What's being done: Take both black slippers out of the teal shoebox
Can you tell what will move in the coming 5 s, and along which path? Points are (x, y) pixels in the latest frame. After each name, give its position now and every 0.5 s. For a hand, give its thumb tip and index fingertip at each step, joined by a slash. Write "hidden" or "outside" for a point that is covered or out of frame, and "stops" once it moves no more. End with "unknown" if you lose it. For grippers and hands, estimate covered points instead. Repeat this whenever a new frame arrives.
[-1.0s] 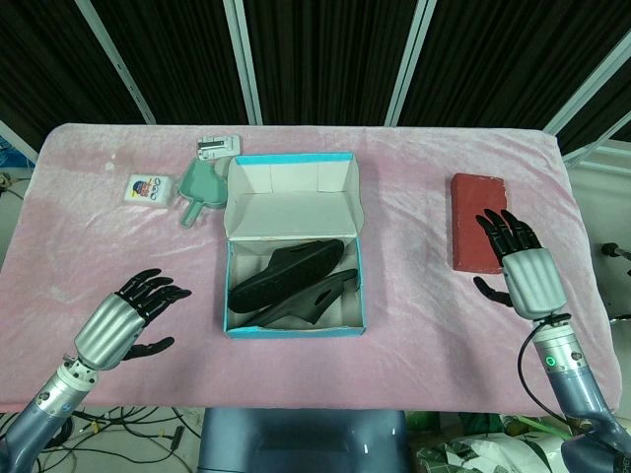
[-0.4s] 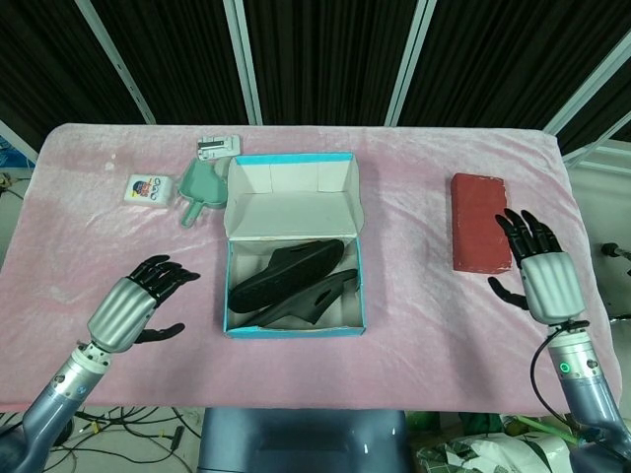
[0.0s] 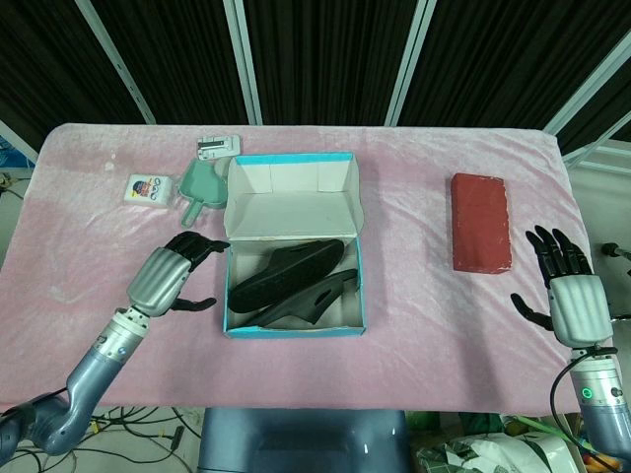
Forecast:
black slipper: (288, 273) (288, 273) (288, 273) (289, 273) (288, 266) (295, 251) (218, 234) (147, 257) (142, 248) (147, 234) (146, 234)
left robot hand: (215, 301)/(229, 244) (266, 287)/(283, 235) (283, 279)/(296, 230) (281, 281)/(293, 234) (279, 273)/(291, 240) (277, 258)/(292, 226) (199, 251)/(210, 208) (145, 278)/(152, 230) (144, 286)/(142, 223) (125, 280)/(105, 214) (96, 277)/(57, 216)
right robot hand: (513, 295)/(527, 233) (527, 302)/(546, 238) (535, 304)/(557, 241) (535, 304)/(558, 241) (537, 303)/(561, 241) (541, 302)/(566, 239) (529, 297)/(551, 235) (484, 296)/(495, 232) (401, 306)/(387, 241) (341, 309)/(309, 249) (331, 305)/(300, 251)

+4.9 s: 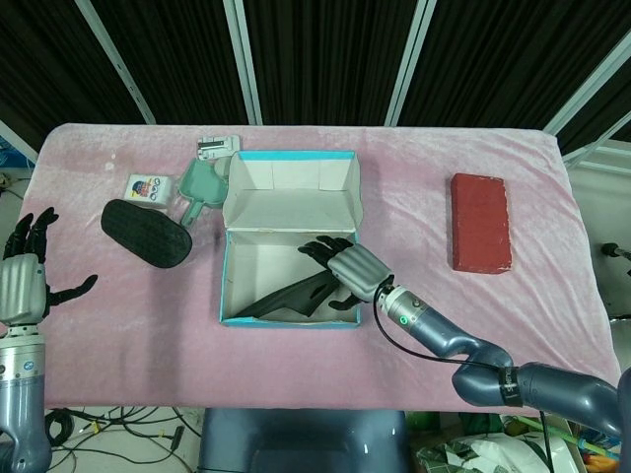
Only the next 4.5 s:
black slipper: (298, 295) (298, 295) (293, 296) (296, 284) (349, 250) (449, 243) (483, 254) (472, 262) (437, 333) (438, 332)
left robot hand: (96, 277)/(56, 216) (96, 277)/(58, 219) (90, 279)/(51, 222) (85, 281)/(45, 224) (77, 281)/(35, 225) (74, 282)/(30, 223) (74, 285)/(30, 226) (70, 293)/(26, 232) (69, 305)/(29, 242) (66, 347)/(33, 279)
right robot hand: (330, 304)/(299, 248) (336, 308)/(305, 260) (328, 302)/(307, 269) (330, 287)/(317, 262) (385, 260)/(376, 233) (479, 260)/(475, 234) (511, 278)/(507, 246) (495, 307)/(498, 243) (509, 318)/(510, 248) (550, 324)/(570, 267)

